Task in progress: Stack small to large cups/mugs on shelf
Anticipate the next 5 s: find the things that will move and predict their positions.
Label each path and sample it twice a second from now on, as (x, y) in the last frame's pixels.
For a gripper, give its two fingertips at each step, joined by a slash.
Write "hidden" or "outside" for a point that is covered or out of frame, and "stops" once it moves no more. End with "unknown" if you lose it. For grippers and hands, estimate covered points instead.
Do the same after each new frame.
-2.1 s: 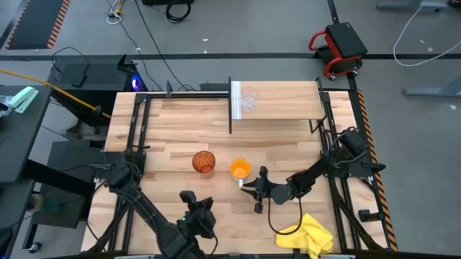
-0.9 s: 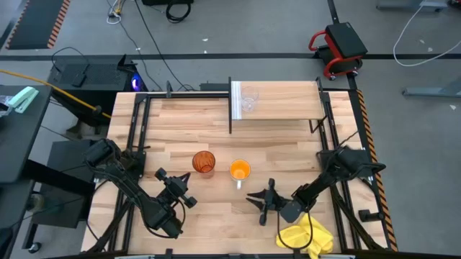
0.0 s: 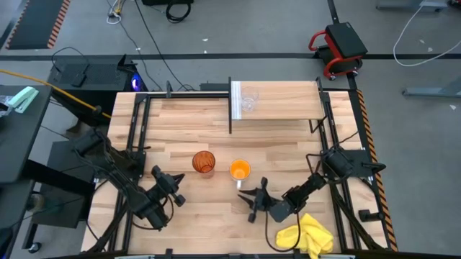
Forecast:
white mug with orange interior: (240, 172) (240, 170) (240, 170) (240, 169) (240, 169) (240, 167) (240, 164) stops
robot's right gripper: (238, 194)/(239, 191) (238, 192)/(239, 189) (241, 191)/(243, 187) (237, 188)/(239, 185) (237, 188)/(238, 185) (235, 182)/(237, 179) (235, 181)/(236, 177) (234, 180)/(236, 177) (233, 177)/(235, 174) (234, 176)/(234, 176) (235, 178)/(236, 178)

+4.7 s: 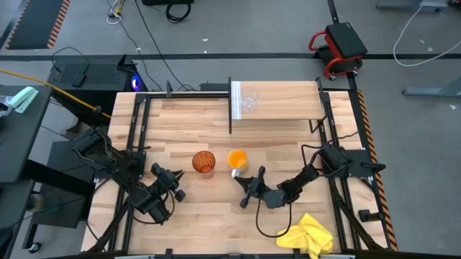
white mug with orange interior: (237, 162) (240, 161) (243, 160) stops
robot's right gripper: (235, 177)/(235, 177) (236, 179)/(236, 178) (236, 180)/(237, 178) (250, 175)/(251, 173) (257, 161)/(257, 159) (258, 149)/(260, 146) (251, 148)/(254, 145) (253, 151)/(255, 148) stops

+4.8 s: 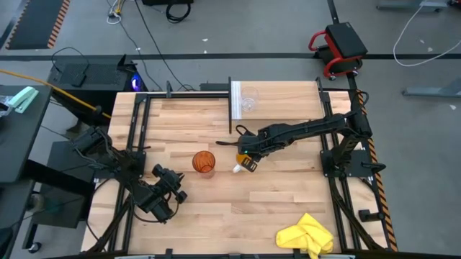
white mug with orange interior: (246, 160) (246, 160) (247, 160) (246, 160) (248, 160) (250, 162) (252, 163) (256, 158) (267, 127) (279, 104) (285, 96)
robot's right gripper: (252, 156)/(254, 152) (253, 154)/(255, 150) (252, 156)/(255, 151) (252, 156)/(255, 151) (255, 157)/(258, 153) (257, 157)/(259, 153) (255, 153)/(255, 152) (260, 147)/(261, 146) (269, 120)/(269, 119) (290, 92)/(290, 92) (289, 88)/(289, 88)

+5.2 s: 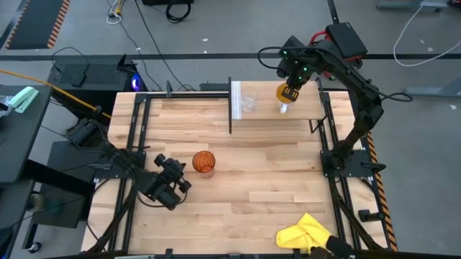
white mug with orange interior: (286, 96) (281, 95) (277, 96) (276, 95) (276, 93) (276, 92) (276, 92) (276, 92) hidden hidden hidden
robot's right gripper: (290, 88)/(290, 87) (283, 87)/(283, 86) (279, 88)/(279, 88) (278, 88)/(279, 86) (280, 86)/(281, 83) (278, 84)/(279, 81) (282, 78)/(284, 75) (280, 91)/(281, 90) (274, 109)/(274, 109) (270, 104)/(270, 104) (269, 105)/(269, 105)

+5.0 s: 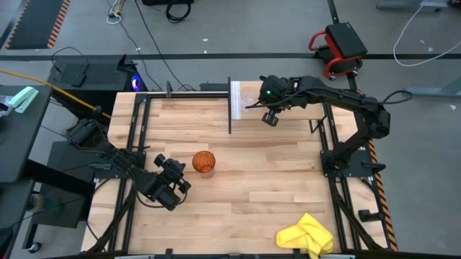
robot's left gripper: (185, 164)/(186, 165) (185, 164)/(186, 165) (186, 164)/(186, 165) (186, 164)/(186, 165) (188, 165)/(189, 166) (180, 156)/(181, 157) (193, 164)/(193, 164) (197, 171)/(198, 174) (196, 167)/(199, 176) (202, 168)/(204, 179) (209, 165)/(211, 177)
robot's right gripper: (269, 105)/(269, 105) (273, 106)/(273, 106) (270, 100)/(270, 100) (281, 119)/(281, 119) (284, 165)/(284, 164) (268, 178)/(268, 177) (263, 169)/(263, 169) (261, 172)/(262, 171) (258, 174)/(260, 171) (256, 174)/(258, 171) (254, 172)/(256, 169)

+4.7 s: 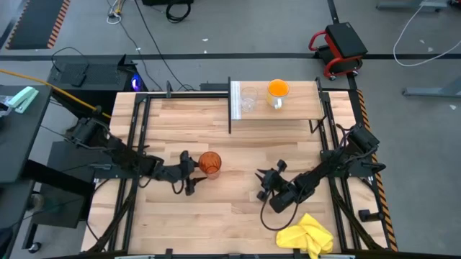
amber translucent cup: (210, 165) (214, 165) (218, 166) (223, 167) (227, 169) (231, 171) (235, 173) stops
robot's left gripper: (205, 166)/(207, 178) (212, 165)/(213, 177) (215, 165)/(216, 177) (215, 165)/(217, 177) (221, 167)/(222, 179) (229, 171)/(229, 184) stops
robot's right gripper: (255, 173)/(258, 170) (253, 171)/(255, 168) (253, 171)/(255, 168) (246, 171)/(248, 168) (241, 168)/(242, 166) (242, 168)/(242, 167) (249, 179)/(249, 178) (243, 177)/(244, 177) (243, 176)/(243, 175) (244, 178)/(245, 176) (250, 190)/(252, 183)

